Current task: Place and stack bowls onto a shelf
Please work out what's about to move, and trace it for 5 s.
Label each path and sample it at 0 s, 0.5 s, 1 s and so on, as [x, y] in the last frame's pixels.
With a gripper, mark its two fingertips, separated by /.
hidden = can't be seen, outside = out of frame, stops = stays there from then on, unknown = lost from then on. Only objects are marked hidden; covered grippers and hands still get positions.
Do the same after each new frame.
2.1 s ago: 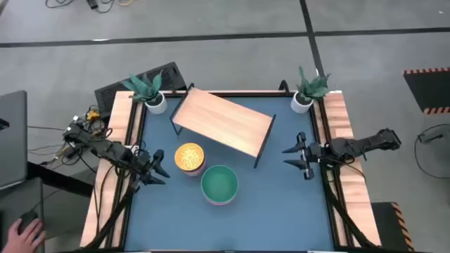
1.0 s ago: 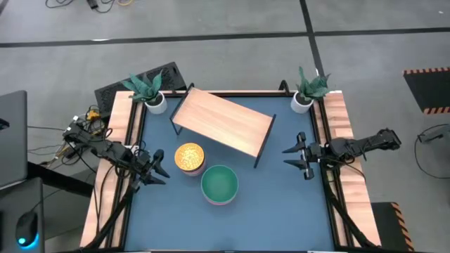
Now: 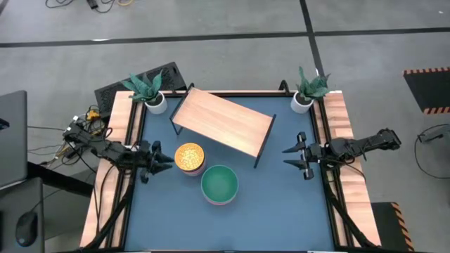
robot's left gripper: [174, 161]/[173, 166] [173, 145]/[173, 148] [170, 138]/[171, 140] [163, 131]/[161, 132] [169, 129]/[170, 133] [188, 153]/[189, 158] [202, 182]/[200, 189] [208, 192]/[204, 198] [209, 189]/[205, 194] [206, 191]/[204, 194] [204, 193]/[204, 193]
robot's right gripper: [284, 162]/[282, 153] [284, 162]/[282, 153] [287, 147]/[286, 140] [289, 142]/[287, 137] [305, 127]/[301, 122] [297, 130]/[295, 125] [292, 135]/[291, 130] stops

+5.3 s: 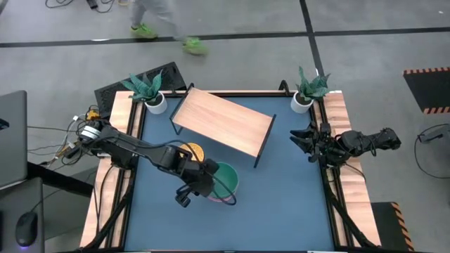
green bowl: [220, 181] [229, 152] [238, 123] [244, 123] stops
robot's left gripper: [209, 193]/[209, 193] [224, 180]/[224, 180] [235, 141]/[235, 141] [241, 140]/[241, 140] [241, 142]/[241, 142] [244, 139]/[243, 142] [238, 144]/[235, 152] [211, 185]/[206, 193] [214, 193]/[210, 200] stops

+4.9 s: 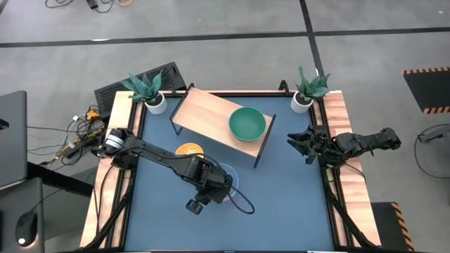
blue bowl: [219, 181] [219, 181] [219, 181] [219, 181] [219, 180] [221, 171] [230, 136] [239, 104] [246, 117] [247, 121] [247, 122]
robot's left gripper: [213, 197]/[211, 200] [214, 194]/[211, 199] [215, 196]/[211, 201] [213, 196]/[211, 199] [212, 197]/[212, 197] [214, 189]/[214, 189] [229, 157]/[229, 157] [238, 121]/[238, 121] [243, 137]/[243, 137] [242, 138]/[242, 138] [243, 131]/[241, 136]

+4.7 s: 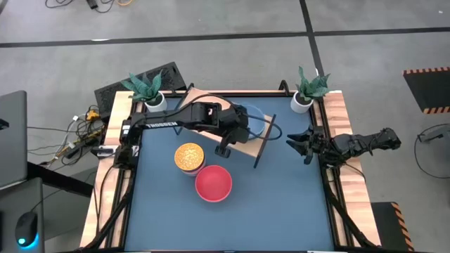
red bowl: [213, 183] [213, 183] [213, 183] [213, 183] [213, 183] [213, 183] [213, 183] [213, 183] [213, 183] [213, 180] [220, 157]
robot's left gripper: [242, 135]/[241, 136] [245, 127]/[243, 134] [239, 128]/[240, 131] [243, 130]/[243, 130] [243, 129]/[243, 129] [205, 167]/[204, 174] [208, 195]/[205, 204] [207, 195]/[204, 203] [204, 199]/[204, 201] [208, 198]/[208, 198] [213, 178]/[213, 178]

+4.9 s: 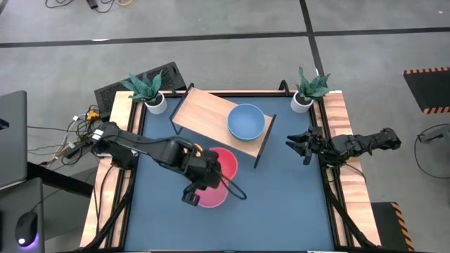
red bowl: [218, 167] [229, 119] [238, 92] [239, 90] [242, 88] [247, 98] [249, 108] [248, 115] stops
robot's left gripper: [211, 185]/[211, 185] [227, 120]/[227, 120] [239, 113]/[239, 113] [237, 113]/[237, 113] [241, 108]/[241, 108] [245, 117]/[245, 117] [242, 128]/[242, 128] [240, 134]/[240, 134] [240, 136]/[240, 136] [242, 133]/[240, 136] [240, 124]/[238, 130]

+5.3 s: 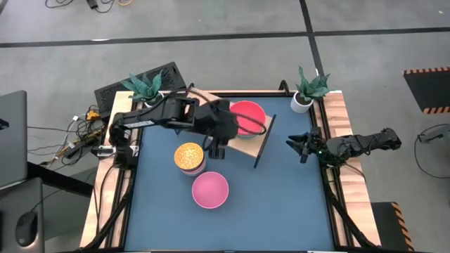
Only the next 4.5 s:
pink bowl: [210, 190] [210, 190] [210, 190] [210, 190] [209, 189] [208, 188] [207, 188] [212, 164] [216, 141] [219, 117]
robot's left gripper: [235, 131]/[235, 138] [203, 180]/[202, 184] [203, 193]/[200, 203] [209, 196]/[206, 207] [205, 197]/[202, 207] [204, 200]/[201, 209] [200, 201]/[199, 204] [212, 210]/[212, 210] [216, 186]/[216, 186] [222, 119]/[222, 119]

